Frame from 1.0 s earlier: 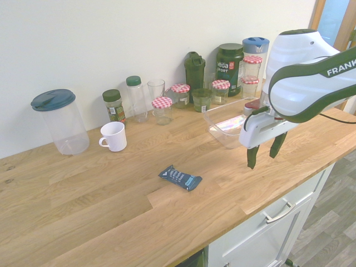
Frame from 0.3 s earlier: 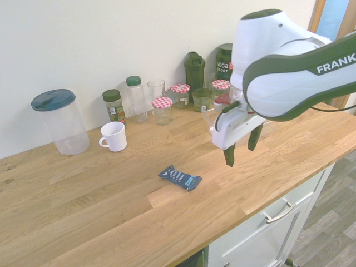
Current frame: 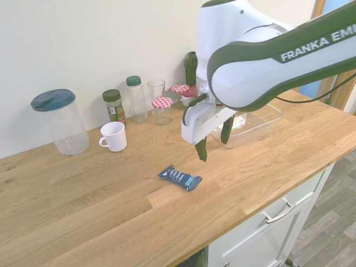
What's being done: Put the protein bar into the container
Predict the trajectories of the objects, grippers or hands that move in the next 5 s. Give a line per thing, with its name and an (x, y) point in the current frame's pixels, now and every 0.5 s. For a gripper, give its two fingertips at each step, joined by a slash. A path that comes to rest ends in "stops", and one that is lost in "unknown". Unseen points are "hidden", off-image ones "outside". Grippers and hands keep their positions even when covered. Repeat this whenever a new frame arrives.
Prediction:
blue protein bar: (180, 179) (180, 179) (180, 179) (180, 179) (180, 179) (180, 179) (181, 179) (188, 164) (194, 149) (244, 110) (261, 105)
robot gripper: (204, 161)/(224, 144) (181, 171)/(200, 153) (176, 181)/(192, 162) (172, 181)/(189, 164) (168, 183)/(186, 166) (169, 183)/(184, 167) (171, 181)/(181, 171) (177, 164)/(186, 156) (184, 147)/(190, 141) (232, 107)/(240, 102) (250, 102)/(257, 98)

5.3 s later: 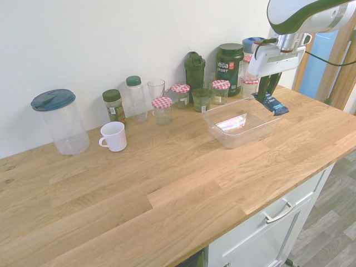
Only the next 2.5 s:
blue protein bar: (271, 103) (267, 107) (263, 111) (259, 112) (255, 113) (252, 113)
robot gripper: (260, 101)/(268, 97) (257, 105)/(264, 101) (253, 109)/(260, 105) (250, 111)/(257, 106) (246, 112)/(253, 107) (243, 112)/(250, 107)

